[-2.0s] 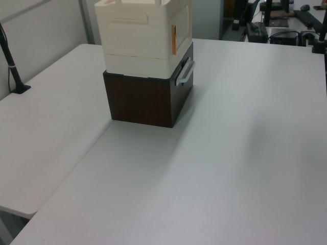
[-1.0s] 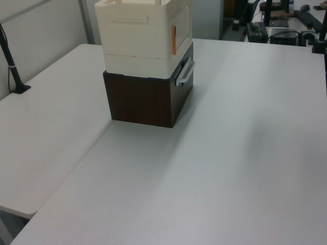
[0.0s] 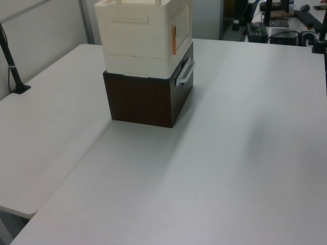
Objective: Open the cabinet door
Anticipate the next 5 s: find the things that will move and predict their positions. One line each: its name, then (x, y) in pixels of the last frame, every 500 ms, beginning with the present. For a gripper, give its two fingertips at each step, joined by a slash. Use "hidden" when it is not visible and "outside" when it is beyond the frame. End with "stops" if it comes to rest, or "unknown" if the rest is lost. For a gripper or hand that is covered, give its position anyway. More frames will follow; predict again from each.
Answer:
gripper: (239, 22)/(235, 30) (239, 22)/(235, 30) (241, 19)/(237, 27) (241, 16)/(240, 24) (237, 14)/(235, 23) (219, 7)/(217, 13) (208, 10)/(205, 14) (193, 13)/(191, 17) (184, 17)/(181, 21) (179, 21)/(176, 25) (176, 25)/(174, 29)

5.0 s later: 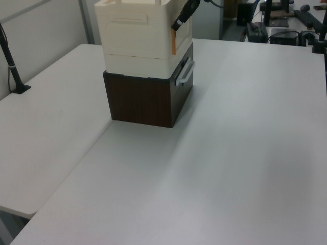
cream cabinet door with orange handle: (181, 30) (181, 30) (183, 29) (194, 29) (206, 25) (217, 21) (221, 19) (222, 18) stops
gripper: (176, 25)/(174, 29) (174, 28)/(174, 29) (179, 28)/(179, 29) (199, 27)/(199, 28) (221, 19)/(221, 22) (248, 1)/(247, 6) outside outside outside (262, 2)/(258, 6) (254, 16)/(250, 24)

